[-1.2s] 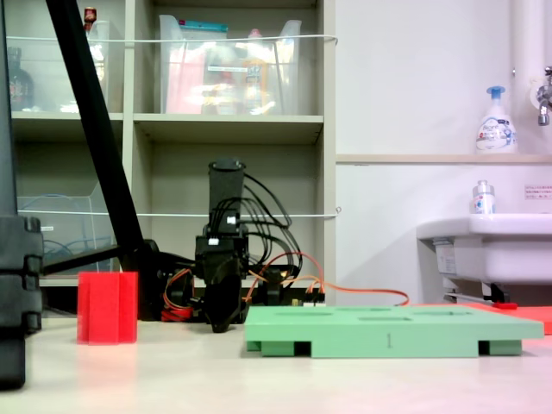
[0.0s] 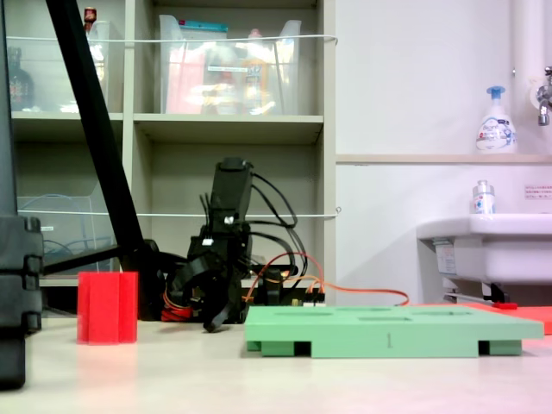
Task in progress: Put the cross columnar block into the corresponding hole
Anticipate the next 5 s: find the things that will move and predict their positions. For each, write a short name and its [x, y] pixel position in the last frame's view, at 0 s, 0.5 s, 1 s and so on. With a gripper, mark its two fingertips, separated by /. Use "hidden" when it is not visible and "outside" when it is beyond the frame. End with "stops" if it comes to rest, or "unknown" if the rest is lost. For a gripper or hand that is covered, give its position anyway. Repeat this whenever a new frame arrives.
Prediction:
red cross-shaped block: [107, 308] [107, 308] [107, 308] [107, 308] [107, 308] [108, 307] [112, 305] [138, 274] [247, 228] [378, 239] [413, 269]
gripper: [211, 369]/[218, 343] [194, 336]/[203, 323] [195, 254]/[213, 245] [185, 238]/[209, 237] [169, 256]/[185, 269] [163, 266]/[170, 286] [166, 283]/[169, 300] [172, 258]/[179, 263] [221, 231]/[270, 226] [335, 247]/[391, 246] [357, 264]/[410, 264]

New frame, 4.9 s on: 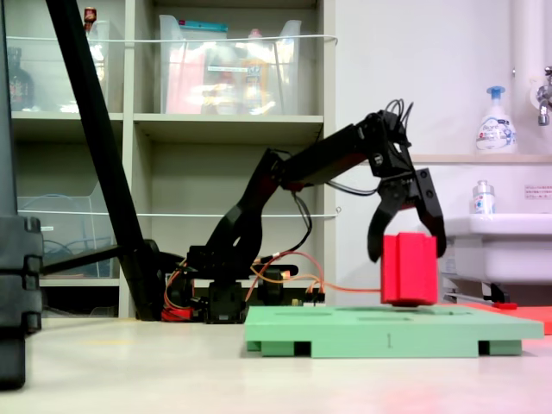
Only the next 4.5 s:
red cross-shaped block: [409, 269] [431, 271] [438, 283] [441, 303] [441, 308] stops
gripper: [353, 263]/[406, 263] [377, 270]/[430, 266] [383, 286]/[436, 281] [385, 301]/[441, 295] [353, 274]/[446, 261] [237, 148]/[293, 88] [214, 302]/[225, 258] [224, 369]/[229, 342] stops

